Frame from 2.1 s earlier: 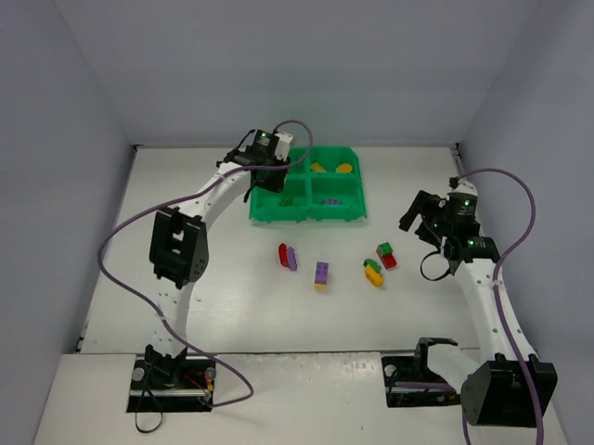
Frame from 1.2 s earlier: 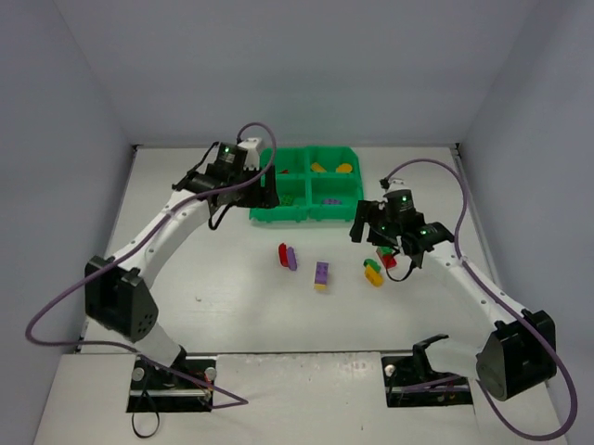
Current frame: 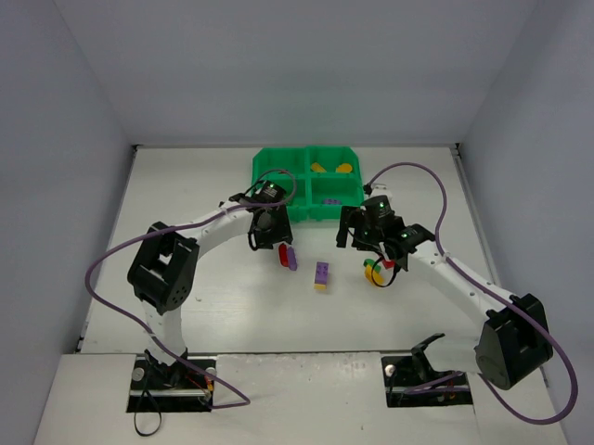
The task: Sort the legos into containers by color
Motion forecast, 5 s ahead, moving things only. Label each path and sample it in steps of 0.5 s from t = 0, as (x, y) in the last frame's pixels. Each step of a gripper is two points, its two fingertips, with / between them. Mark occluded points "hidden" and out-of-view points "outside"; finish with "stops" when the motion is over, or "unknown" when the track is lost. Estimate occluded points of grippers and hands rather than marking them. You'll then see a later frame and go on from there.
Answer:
red rounded lego: (283, 255) (283, 256) (283, 258) (278, 250) (275, 237) (276, 236) (277, 236) (283, 241) (291, 228) (290, 211) (290, 209)
purple rounded lego: (291, 259) (292, 259) (292, 257) (287, 247) (285, 235) (286, 233) (288, 235) (294, 242) (302, 233) (301, 217) (301, 215)
robot's left gripper: (277, 248)/(290, 244) (276, 251)/(287, 248) (282, 252)/(283, 252) (276, 234)/(277, 233) (275, 226)/(276, 226) (277, 223)/(278, 223) (279, 224)/(280, 224) (260, 217)/(284, 217) (266, 221)/(282, 224) (284, 201)/(294, 210) (290, 208)/(296, 214)
robot's right gripper: (337, 239)/(363, 241) (336, 239)/(362, 241) (335, 240)/(360, 241) (311, 243)/(333, 236) (288, 247)/(304, 239) (279, 241)/(292, 235) (282, 239)/(287, 237) (288, 247)/(293, 245) (297, 234)/(300, 233) (297, 219)/(299, 217) (296, 217)/(298, 215)

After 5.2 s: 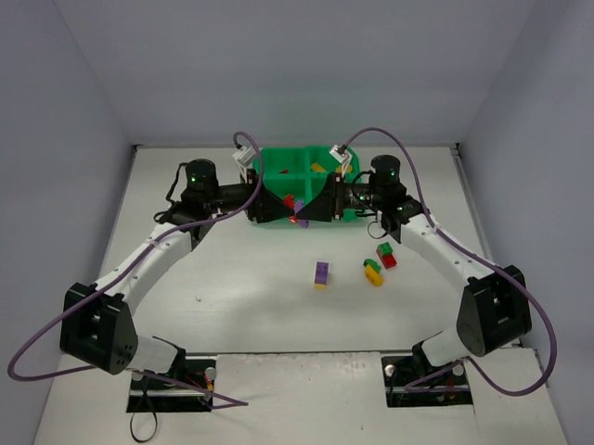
red rounded lego: (291, 209) (294, 211) (297, 216) (294, 214) (290, 215) (287, 210) (282, 202) (277, 195) (270, 188) (260, 188) (257, 186)
purple rounded lego: (301, 214) (306, 217) (313, 221) (322, 221) (324, 218) (328, 211) (332, 203) (338, 196) (342, 190) (344, 187) (343, 183)
robot's left gripper: (292, 209)/(295, 212) (295, 210)/(296, 213) (297, 214)/(297, 216) (293, 212)/(294, 214) (289, 214)/(291, 216) (285, 209)/(287, 210) (280, 203)/(283, 204) (274, 196)/(279, 197) (266, 189)/(272, 189) (253, 188)/(259, 188) (253, 186)/(259, 186)
robot's right gripper: (296, 216)/(298, 214) (301, 219)/(302, 217) (309, 224)/(310, 221) (317, 225)/(319, 221) (318, 221)/(321, 218) (320, 211)/(323, 208) (326, 202)/(331, 200) (333, 195)/(339, 194) (338, 191)/(345, 190) stops

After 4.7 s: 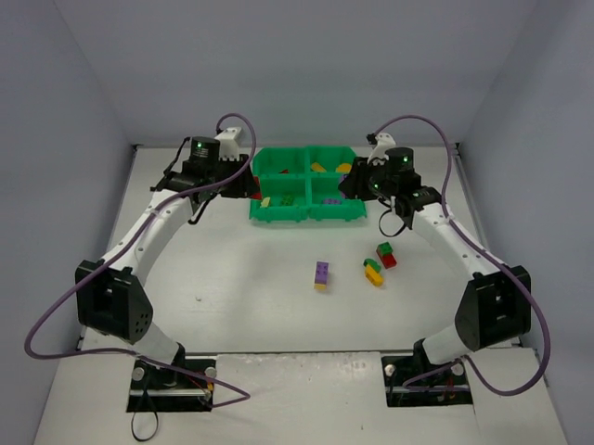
red rounded lego: (256, 188) (257, 185) (259, 178) (266, 165) (272, 166) (268, 173) (262, 179) (260, 182) (262, 173) (269, 157) (274, 154)
purple rounded lego: (345, 186) (343, 182) (340, 182) (340, 189) (339, 189) (337, 192) (337, 195) (340, 199) (342, 200) stops
robot's left gripper: (250, 189)/(257, 189) (253, 185)/(259, 185) (253, 181)/(260, 181) (263, 163)/(269, 163) (273, 164)/(278, 164) (262, 175)/(268, 176) (259, 181)/(265, 181) (256, 183)/(262, 184) (256, 182)/(262, 183) (265, 155)/(272, 155) (271, 152)/(278, 152)
robot's right gripper: (340, 186)/(347, 186) (337, 186)/(344, 186) (335, 180)/(342, 179) (336, 191)/(342, 190) (336, 190)/(343, 190) (332, 193)/(339, 193) (331, 193)/(337, 194) (330, 190)/(337, 190) (325, 188)/(343, 190) (342, 176)/(362, 177) (349, 201)/(369, 202)

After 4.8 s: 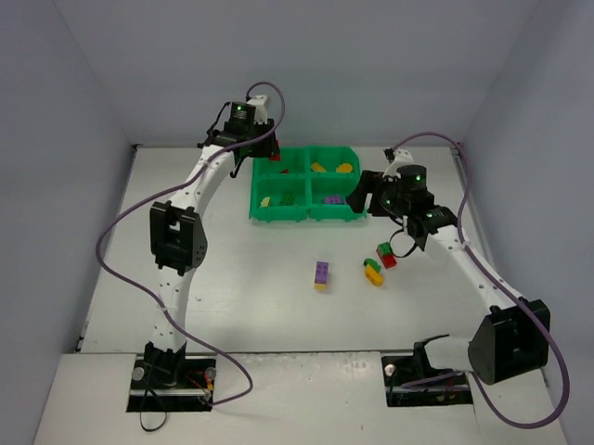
red rounded lego: (274, 151) (276, 158) (278, 165) stops
large purple oval lego: (321, 273) (321, 273) (321, 273) (321, 273) (321, 273) (311, 260) (289, 223) (296, 210) (305, 210) (305, 212) (289, 206)
yellow curved lego: (320, 286) (320, 286) (320, 286) (320, 286) (320, 286) (312, 270) (298, 226) (310, 212) (319, 212) (320, 214) (329, 215)
robot's left gripper: (271, 151)/(277, 151) (266, 148)/(284, 148) (252, 154)/(274, 154) (297, 253)/(324, 262) (310, 262)/(333, 269) (316, 270)/(323, 272) (288, 237)/(294, 236) (295, 211)/(298, 212) (304, 210)/(305, 211) (305, 212)/(306, 213) (277, 199)/(278, 199)
robot's right gripper: (348, 199)/(367, 200) (352, 207)/(371, 208) (361, 229)/(374, 231) (361, 239)/(376, 243) (374, 240)/(388, 246) (375, 239)/(390, 244) (351, 239)/(365, 240) (318, 232)/(325, 225) (312, 225)/(314, 219) (312, 225)/(313, 221) (330, 223)/(332, 220)

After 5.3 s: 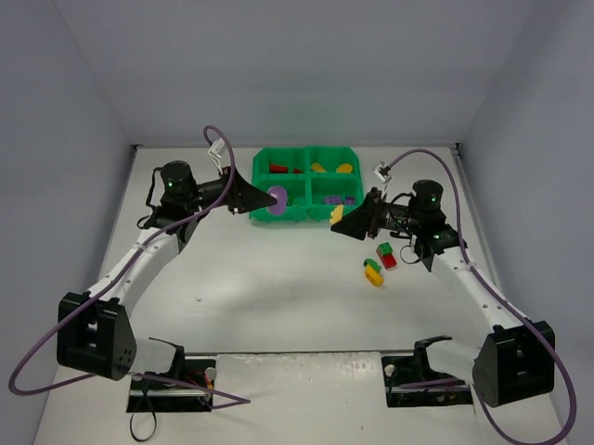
large purple oval lego: (277, 200) (286, 195) (299, 191) (314, 195) (316, 194) (316, 189) (320, 187) (327, 197) stops
yellow curved lego: (337, 216) (344, 227) (350, 238) (351, 247) (351, 249) (351, 249) (351, 249) (350, 247) (340, 221) (326, 187) (322, 169)
robot's left gripper: (275, 200)/(277, 200) (280, 194)/(284, 194) (297, 192)/(302, 193) (315, 196)/(320, 197) (315, 193)/(320, 195) (314, 188)/(320, 190) (320, 188)/(325, 190) (320, 179)/(337, 184) (291, 161)/(316, 167) (219, 201)/(247, 203) (212, 219)/(240, 220)
robot's right gripper: (332, 227)/(334, 224) (341, 234)/(346, 232) (341, 247)/(348, 246) (344, 258)/(351, 257) (344, 259)/(351, 259) (343, 259)/(351, 259) (343, 260)/(351, 259) (343, 259)/(350, 258) (332, 230)/(340, 229) (320, 197)/(328, 195) (314, 173)/(322, 172)

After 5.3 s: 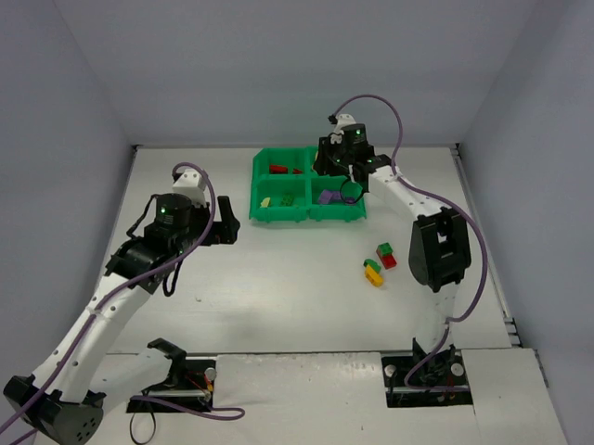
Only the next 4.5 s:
yellow curved lego: (320, 159) (330, 154) (330, 166) stops
green square lego: (384, 249) (384, 249) (384, 249) (384, 249) (384, 249) (383, 249) (383, 249) (382, 247) (382, 245) (378, 224)
red rectangular lego: (387, 259) (387, 259) (387, 259) (387, 259) (387, 259) (386, 259) (385, 259) (383, 256) (382, 253) (378, 233)
robot's left gripper: (205, 223)/(239, 223) (201, 234)/(235, 233) (206, 237)/(239, 235) (259, 236)/(289, 240) (301, 258)/(330, 258) (296, 256)/(325, 257) stops
robot's right gripper: (315, 166)/(323, 165) (322, 154)/(330, 154) (321, 156)/(339, 156) (368, 195)/(380, 196) (382, 240)/(396, 243) (378, 241)/(392, 243) (376, 247)/(389, 249) (375, 248)/(387, 249) (376, 247)/(385, 248) (376, 239)/(384, 240)

